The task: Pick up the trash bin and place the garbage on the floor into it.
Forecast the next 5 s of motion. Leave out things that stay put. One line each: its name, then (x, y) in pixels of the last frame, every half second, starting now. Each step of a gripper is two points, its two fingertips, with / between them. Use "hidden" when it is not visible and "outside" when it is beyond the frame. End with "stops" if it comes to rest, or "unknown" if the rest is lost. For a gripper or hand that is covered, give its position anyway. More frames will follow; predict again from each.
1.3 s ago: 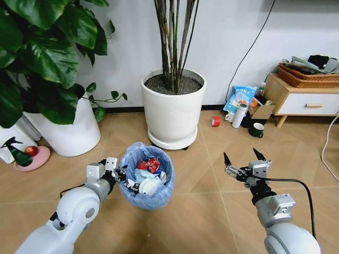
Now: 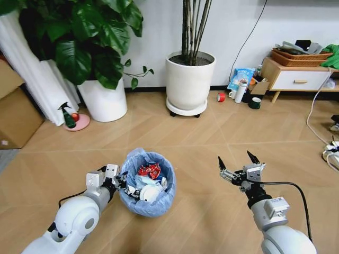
trash bin with blue liner: (147, 183) (148, 184) (148, 185) (148, 187) (147, 188) (144, 189) (137, 187) (132, 183) (127, 183) (126, 186) (126, 186)
robot's left gripper: (127, 173)/(127, 173) (127, 174)/(127, 174) (127, 175)/(127, 175) (126, 175)/(126, 175) (126, 175)/(126, 175) (126, 179)/(126, 179) (125, 179)/(125, 179) (110, 181)/(110, 181) (104, 181)/(104, 181) (105, 185)/(105, 185) (99, 186)/(108, 182)
robot's right gripper: (245, 153)/(221, 158) (244, 154)/(220, 159) (243, 155)/(218, 160) (240, 156)/(216, 162) (237, 159)/(214, 165) (237, 163)/(213, 168) (238, 164)/(214, 169) (240, 165)/(216, 170) (244, 165)/(220, 169) stops

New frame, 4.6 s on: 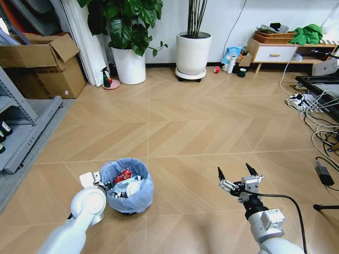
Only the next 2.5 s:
robot's left gripper: (105, 185)/(106, 185) (97, 186)/(109, 180) (81, 175)/(102, 167) (76, 163)/(101, 163) (79, 165)/(107, 164) (92, 162)/(118, 163)
robot's right gripper: (244, 164)/(220, 168) (245, 163)/(221, 167) (252, 159)/(227, 162) (287, 160)/(258, 159) (312, 153)/(276, 153) (312, 154)/(276, 153)

